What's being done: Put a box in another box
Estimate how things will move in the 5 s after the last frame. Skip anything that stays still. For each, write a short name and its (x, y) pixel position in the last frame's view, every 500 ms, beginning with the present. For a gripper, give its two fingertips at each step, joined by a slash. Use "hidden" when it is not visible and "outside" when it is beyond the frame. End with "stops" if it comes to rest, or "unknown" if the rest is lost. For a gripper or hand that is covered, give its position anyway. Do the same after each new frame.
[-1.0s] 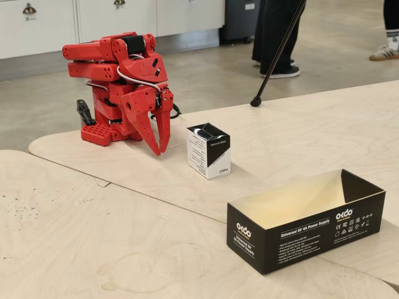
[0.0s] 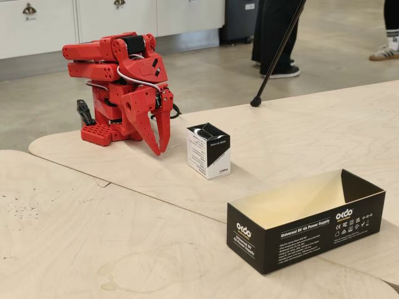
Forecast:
red robot gripper: (158, 155)/(163, 152) (158, 155)/(163, 152) (158, 155)/(163, 152) (147, 158)/(153, 155) (132, 161)/(141, 159) (94, 131)/(118, 119) (118, 102)/(158, 80) (158, 104)/(202, 81) (178, 122)/(220, 101) (193, 139)/(233, 119) (188, 153)/(221, 134)

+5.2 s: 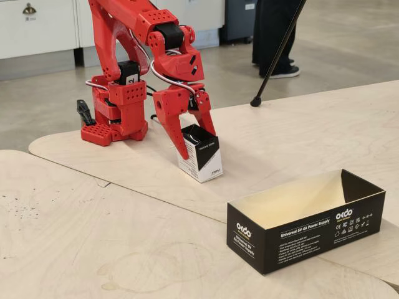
small black and white box: (199, 153) (219, 119) (255, 118) (291, 116) (304, 143) (312, 181) (308, 194) (305, 197) stops
red robot gripper: (186, 159)/(216, 140) (203, 126)/(234, 106) (234, 121)/(271, 106) (266, 116)/(308, 105) (278, 141)/(321, 132) (282, 165)/(324, 139) (257, 132)/(305, 98) (210, 116)/(241, 98) (171, 142)/(181, 138) (156, 158)/(161, 155) (150, 158)/(155, 155)

